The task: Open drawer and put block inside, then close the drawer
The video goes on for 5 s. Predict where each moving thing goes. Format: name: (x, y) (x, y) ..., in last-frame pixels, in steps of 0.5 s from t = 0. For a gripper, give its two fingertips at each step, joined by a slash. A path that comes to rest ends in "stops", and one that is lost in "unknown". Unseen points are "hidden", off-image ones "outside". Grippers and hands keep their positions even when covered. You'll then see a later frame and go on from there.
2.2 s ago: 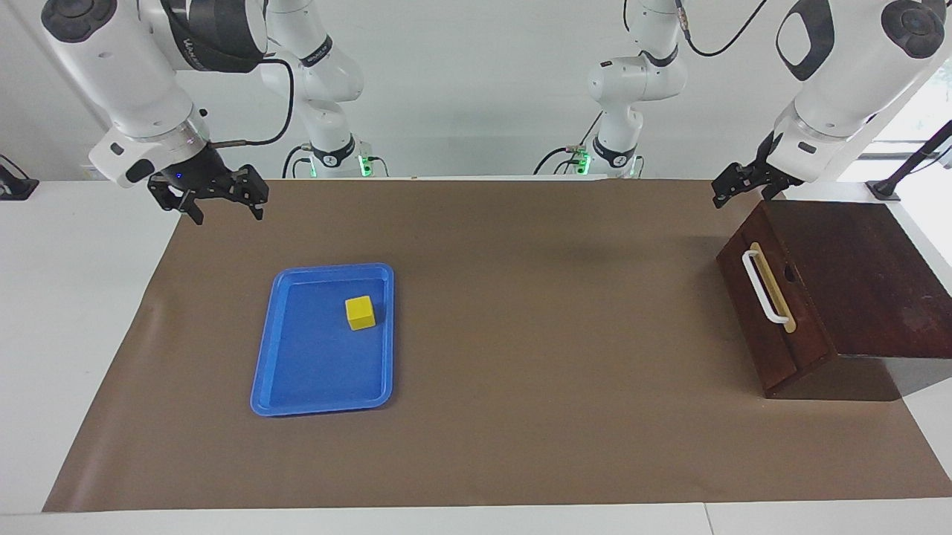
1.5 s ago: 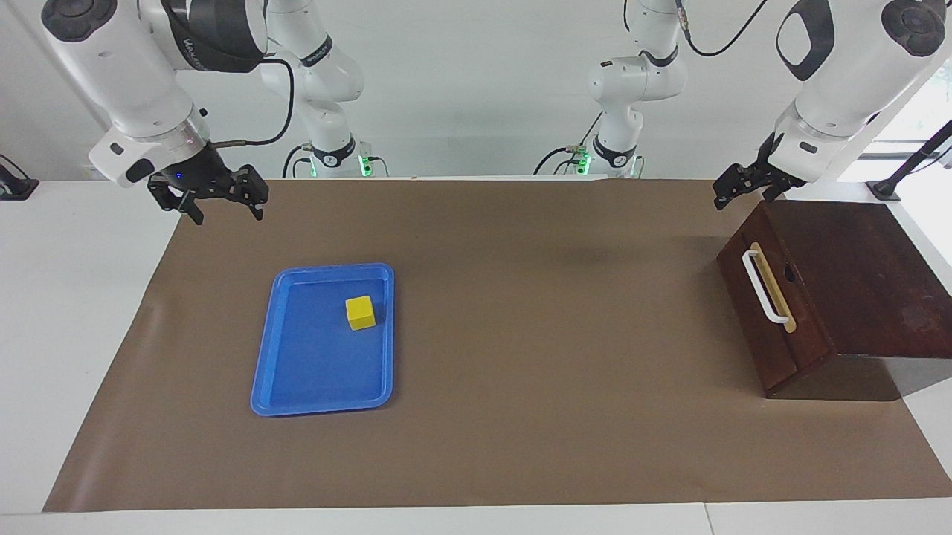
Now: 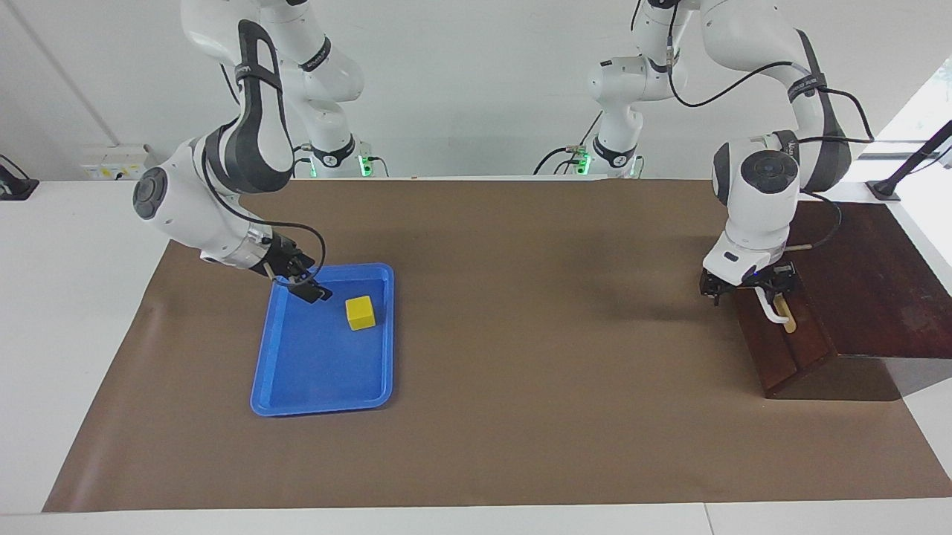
yellow block: (360, 312) (360, 312) (360, 312) (360, 312) (360, 312) (360, 312) (360, 312) (359, 311) (357, 311) (389, 307) (474, 287)
wooden drawer with white handle: (821, 291) (821, 291) (821, 291) (821, 291) (812, 291) (772, 291) (750, 291) stops
robot's left gripper: (716, 304)/(766, 302) (718, 306)/(767, 304) (708, 308)/(757, 306) (720, 310)/(771, 307) (717, 310)/(766, 308) (647, 313)/(692, 309) (637, 311)/(682, 305) (640, 294)/(682, 279) (625, 279)/(650, 251) (600, 265)/(604, 227) (578, 277)/(562, 240)
robot's right gripper: (304, 263)/(323, 290) (330, 281)/(341, 314) (338, 296)/(344, 332) (346, 295)/(352, 331) (353, 291)/(360, 327) (352, 292)/(359, 327) (350, 292)/(357, 327) (352, 297)/(358, 324) (351, 303)/(355, 324) (379, 301)/(383, 324) (461, 278)/(467, 301)

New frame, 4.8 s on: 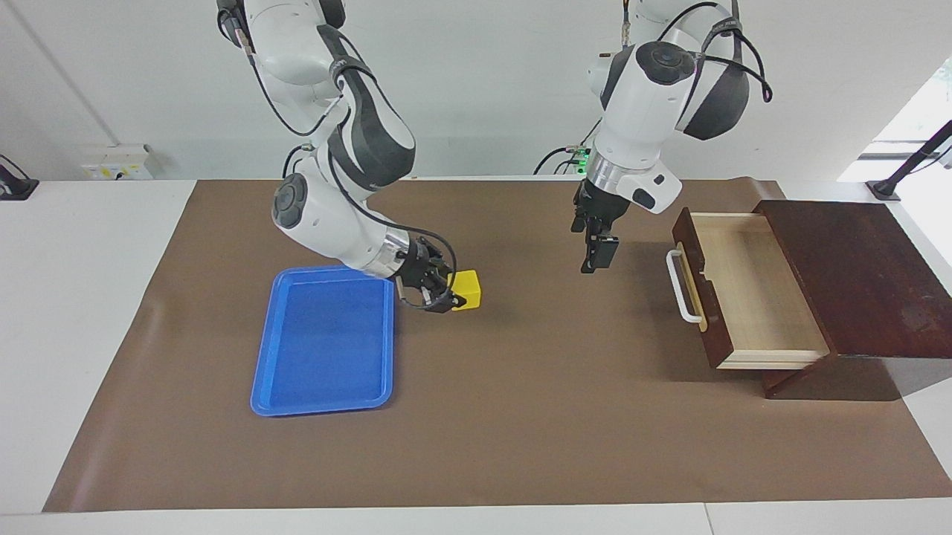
yellow block: (466, 290) (491, 281) (507, 274) (510, 272) (511, 272) (587, 251) (705, 246) (738, 252) (727, 261) stops
robot's left gripper: (586, 271)/(578, 233) (548, 287)/(530, 251) (523, 291)/(508, 256) (521, 289)/(511, 268) (523, 290)/(514, 268) (613, 269)/(599, 246) (713, 262)/(698, 239) (754, 270)/(739, 248) (745, 277)/(726, 248) (691, 284)/(674, 246) (681, 298)/(671, 261)
robot's right gripper: (441, 284)/(447, 306) (486, 271)/(490, 294) (504, 262)/(508, 286) (503, 261)/(508, 285) (501, 257)/(507, 290) (483, 261)/(487, 302) (374, 267)/(398, 297) (255, 261)/(304, 264) (222, 205)/(277, 204) (214, 206)/(269, 203) (211, 205)/(265, 203)

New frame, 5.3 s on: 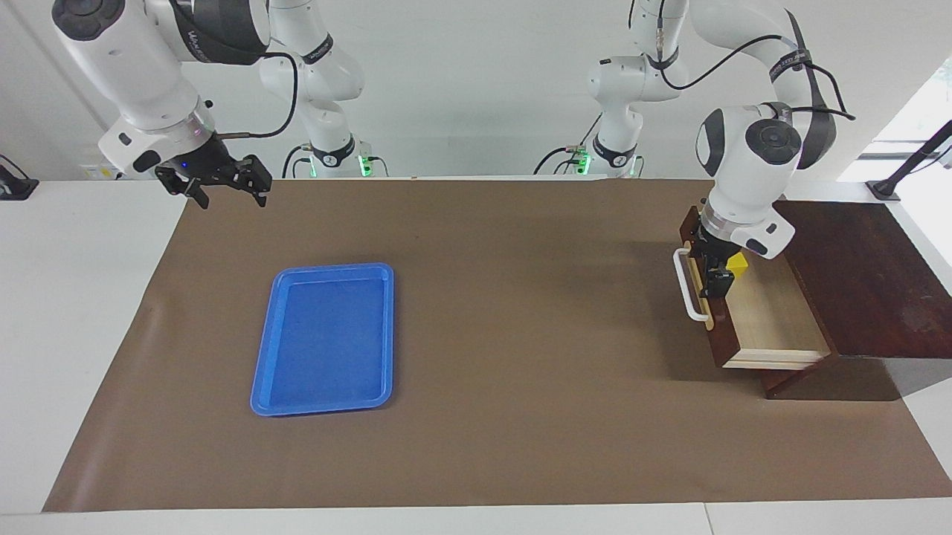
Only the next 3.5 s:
wooden drawer with white handle: (756, 291) (791, 291) (818, 291) stops
robot's left gripper: (705, 297)/(694, 260) (753, 294)/(740, 257) (775, 289)/(763, 253) (756, 267)/(755, 230) (715, 218)/(745, 196) (695, 222)/(734, 209) (698, 215)/(739, 204) (695, 211)/(739, 202)

